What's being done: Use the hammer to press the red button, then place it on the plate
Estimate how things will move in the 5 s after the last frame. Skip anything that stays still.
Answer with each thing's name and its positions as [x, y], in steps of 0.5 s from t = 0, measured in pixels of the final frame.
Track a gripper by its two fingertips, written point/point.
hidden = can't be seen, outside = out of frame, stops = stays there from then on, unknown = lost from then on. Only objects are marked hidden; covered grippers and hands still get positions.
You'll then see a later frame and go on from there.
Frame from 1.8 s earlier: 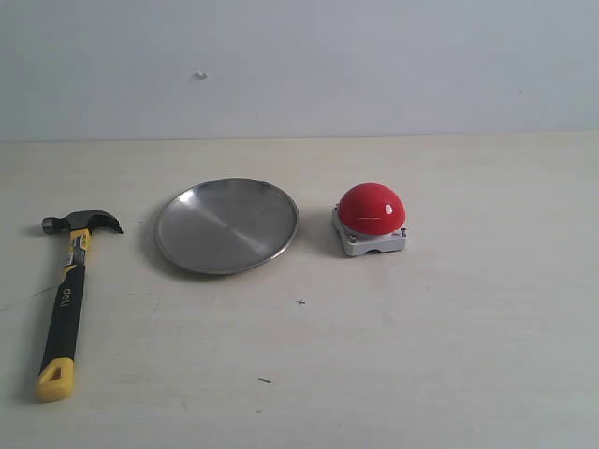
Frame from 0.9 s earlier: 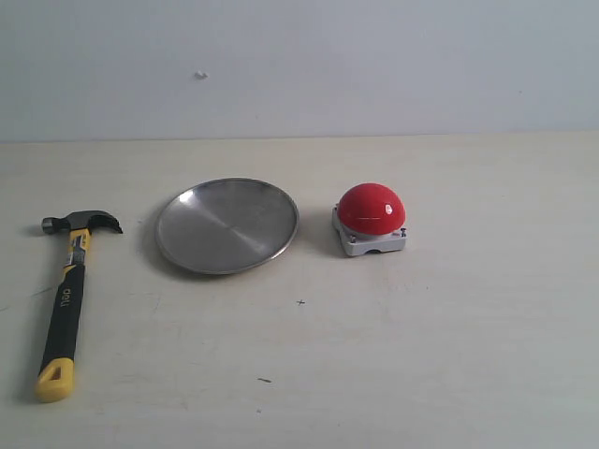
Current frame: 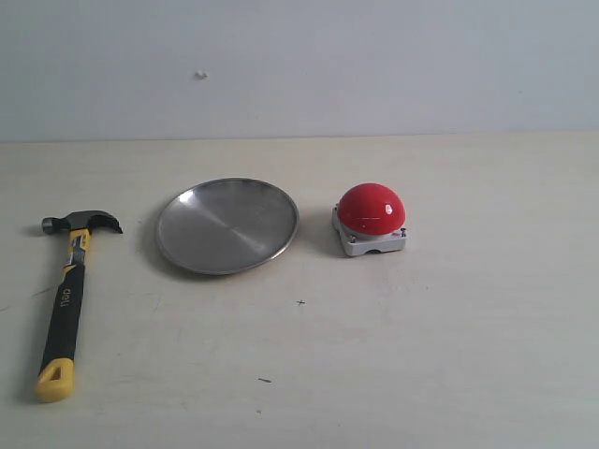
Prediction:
black and yellow claw hammer: [68, 297] [68, 297] [68, 297] [68, 297] [68, 298] [67, 298] [66, 298] [60, 267] [73, 242] [99, 222] [122, 206]
robot's left gripper: outside [48, 212]/[49, 212] [69, 228]/[88, 225] [57, 253]/[106, 248] [65, 262]/[113, 257] [58, 266]/[105, 261] [75, 265]/[100, 262] [74, 228]/[99, 227] [104, 187]/[127, 184] [128, 176]/[148, 172] [159, 159]/[177, 153]
robot's right gripper: outside outside outside outside outside outside outside outside outside outside [533, 150]/[533, 150]

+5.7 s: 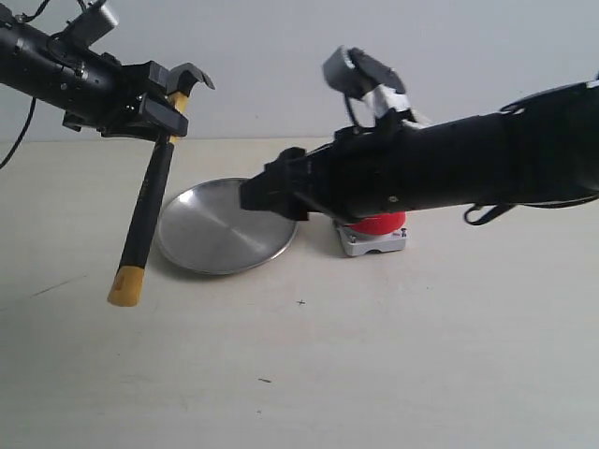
black and yellow claw hammer: [153, 183] [159, 180] [165, 176] [176, 174] [177, 176] [200, 166] [255, 166] [328, 175] [400, 184] [433, 212] [435, 232]
robot's left gripper: [173, 134]/[190, 127] [178, 128]/[194, 120] [181, 124]/[197, 115] [186, 126]/[202, 117] [186, 125]/[202, 117] [162, 121]/[195, 103] [171, 104]/[194, 85] [161, 126]/[162, 126] outside outside outside
robot's right gripper: [235, 198]/[278, 201] [148, 218]/[200, 216] [125, 201]/[172, 204] [150, 194]/[171, 199] [150, 194]/[171, 199] [165, 183]/[186, 187] [258, 155]/[278, 159] [362, 134]/[387, 130] [381, 195]/[406, 189] [403, 218]/[428, 211] [409, 251]/[433, 244]

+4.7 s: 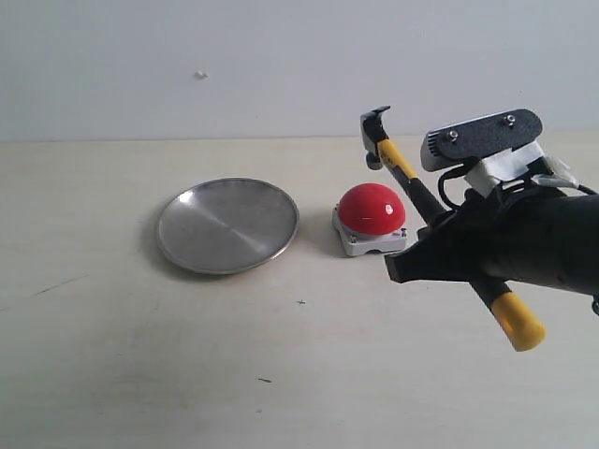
black and yellow claw hammer: [444, 227] [429, 235] [415, 243] [392, 170] [309, 152] [260, 175] [261, 200] [247, 198] [247, 208] [248, 219] [249, 227]
red dome button on grey base: [371, 219] [375, 219] [383, 218] [391, 219] [393, 219] hidden [393, 219] stops
robot's right gripper: [417, 236]/[441, 229] [416, 249]/[440, 243] [399, 247]/[423, 242] [373, 176]/[398, 174] [280, 164]/[303, 154] [274, 182]/[283, 161] [270, 205]/[274, 187] [253, 204]/[258, 185] [254, 215]/[259, 197] [256, 222]/[262, 203] [258, 229]/[270, 199]

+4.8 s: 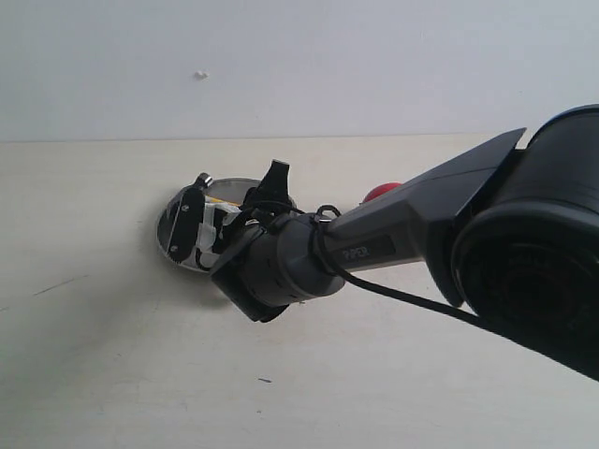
black and yellow claw hammer: [249, 224] [249, 229] [247, 243] [248, 247] stops
robot's right gripper: [257, 230]/[267, 200] [254, 225]/[266, 195] [228, 239]/[243, 203] [219, 196]/[251, 149] [317, 172]/[317, 171] [391, 194]/[391, 193] [404, 187]/[404, 187] [446, 146]/[447, 146] outside outside outside

